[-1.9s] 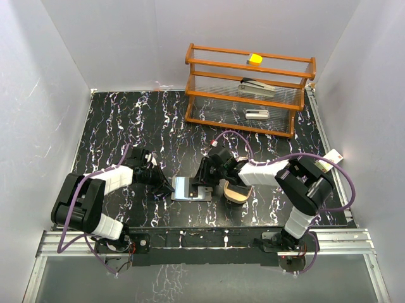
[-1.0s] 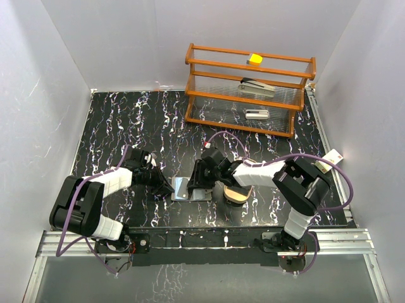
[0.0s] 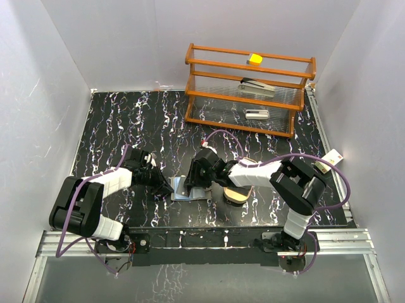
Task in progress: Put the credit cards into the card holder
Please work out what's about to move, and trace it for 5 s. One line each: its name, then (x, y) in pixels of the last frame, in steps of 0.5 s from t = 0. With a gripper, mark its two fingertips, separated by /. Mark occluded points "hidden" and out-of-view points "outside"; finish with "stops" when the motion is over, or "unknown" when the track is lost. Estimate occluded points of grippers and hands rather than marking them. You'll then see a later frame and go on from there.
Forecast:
robot's left gripper: (173, 191)/(174, 191) (173, 191)/(174, 191) (173, 192)/(173, 191) (172, 191)/(173, 191) (171, 191)/(172, 190) (167, 181)/(172, 179) (174, 188)/(175, 188) stops
robot's right gripper: (185, 183)/(193, 184) (186, 180)/(194, 182) (187, 179)/(196, 182) (185, 179)/(193, 182) (186, 173)/(195, 175) (189, 179)/(197, 180) (188, 180)/(197, 182) (189, 177)/(194, 179) (192, 176)/(194, 177) (193, 179)/(194, 179) (190, 180)/(192, 181)

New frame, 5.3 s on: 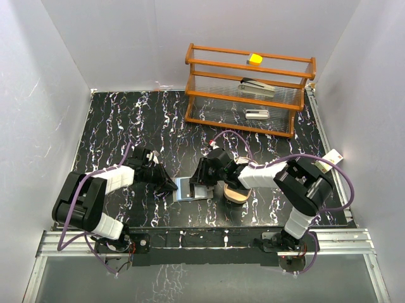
grey card holder: (193, 189) (192, 189) (191, 189) (189, 189) (188, 190) (187, 190) (185, 190) stops
black credit card: (187, 188) (186, 189) (185, 189) (182, 189) (180, 189) (179, 189) (178, 188) (176, 186) (174, 184) (176, 185) (178, 186)
robot's left gripper: (175, 188)/(177, 187) (174, 188)/(177, 186) (175, 188)/(177, 185) (170, 186)/(175, 183) (170, 185)/(176, 180) (174, 186)/(180, 182) (175, 185)/(181, 181) (178, 182)/(183, 177) (180, 183)/(185, 178) (176, 186)/(181, 183) (177, 184)/(182, 179)
robot's right gripper: (190, 181)/(195, 182) (193, 183)/(195, 183) (188, 184)/(189, 184) (188, 185)/(191, 186) (191, 186)/(192, 186) (187, 188)/(188, 188) (186, 187)/(187, 187) (182, 186)/(183, 186) (182, 184)/(184, 184) (183, 185)/(187, 184) (185, 186)/(188, 186)

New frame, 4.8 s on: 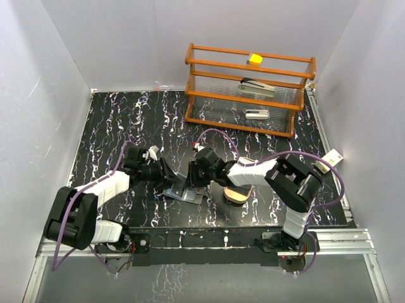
grey card holder: (184, 189) (178, 188) stops
robot's left gripper: (176, 185)/(181, 181) (178, 183)/(182, 180) (177, 183)/(179, 180) (174, 185)/(178, 182) (170, 182)/(176, 179) (174, 186)/(178, 183) (180, 185)/(183, 183) (181, 192)/(184, 190) (178, 186)/(182, 183) (171, 185)/(177, 181) (169, 186)/(176, 182)
robot's right gripper: (185, 186)/(189, 186) (177, 185)/(180, 184) (180, 183)/(184, 182) (190, 179)/(195, 178) (207, 164)/(216, 160) (231, 161)/(241, 154) (239, 163)/(248, 153) (242, 170)/(252, 159) stops

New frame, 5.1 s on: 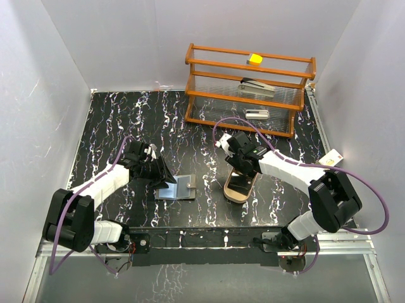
grey card holder: (175, 187) (175, 187) (175, 187) (175, 187) (176, 187) (178, 187) (180, 187) (182, 187) stops
black credit card: (239, 186) (240, 183) (240, 181) (224, 168) (203, 161) (184, 169) (184, 176) (184, 183) stops
robot's left gripper: (168, 186)/(176, 182) (169, 186)/(176, 181) (169, 185)/(176, 181) (164, 186)/(171, 182) (158, 187)/(164, 183) (162, 190)/(166, 188) (165, 191)/(169, 188) stops
robot's right gripper: (245, 167)/(251, 160) (246, 166)/(250, 161) (247, 165)/(248, 163) (233, 163)/(234, 162) (204, 157)/(206, 157) (186, 166)/(187, 166) (187, 177)/(188, 177) (187, 181)/(188, 182) stops

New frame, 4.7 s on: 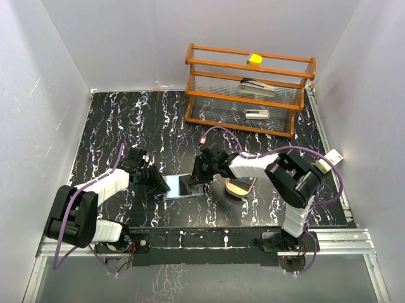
black credit card: (186, 185) (186, 185) (187, 185) (186, 185) (182, 185) (179, 186) stops
robot's left gripper: (166, 191)/(169, 189) (166, 191)/(169, 189) (166, 191)/(170, 188) (167, 191)/(171, 188) (167, 190)/(171, 187) (167, 191)/(171, 188) (167, 190)/(171, 188) (168, 190)/(172, 187) (166, 185)/(173, 180) (161, 182)/(177, 174) (160, 182)/(178, 175)
robot's right gripper: (189, 183)/(191, 183) (188, 183)/(189, 183) (185, 182)/(191, 182) (183, 182)/(189, 182) (177, 185)/(183, 185) (176, 184)/(183, 183) (176, 182)/(184, 182) (174, 181)/(180, 180) (187, 172)/(196, 169) (223, 157)/(235, 150) (244, 161)/(254, 153)

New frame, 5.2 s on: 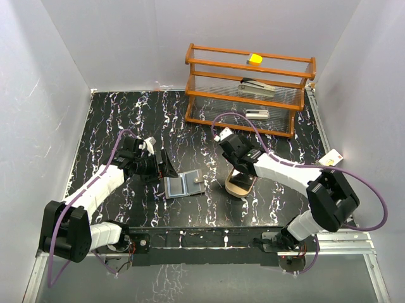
silver card with black stripe: hidden hidden hidden (243, 173) (248, 171) (225, 169) (199, 167) (185, 171) (179, 176) (178, 180) (178, 181)
oval wooden tray: (243, 175) (243, 175) (244, 175) (245, 172) (247, 167) stops
robot's left gripper: (160, 182)/(178, 175) (160, 183)/(178, 176) (160, 183)/(177, 177) (160, 183)/(178, 177) (162, 183)/(178, 177) (174, 177)/(183, 172) (182, 169)/(184, 166) (183, 167)/(183, 167) (176, 170)/(176, 170) (174, 177)/(175, 177) (175, 176)/(175, 176)
robot's right gripper: (245, 161)/(254, 152) (247, 164)/(255, 156) (249, 163)/(256, 156) (250, 160)/(254, 157) (242, 162)/(244, 161) (217, 161)/(218, 160) (196, 164)/(196, 164) (191, 166)/(192, 166) (196, 162)/(204, 162) (192, 169)/(204, 167) (194, 176)/(201, 174)

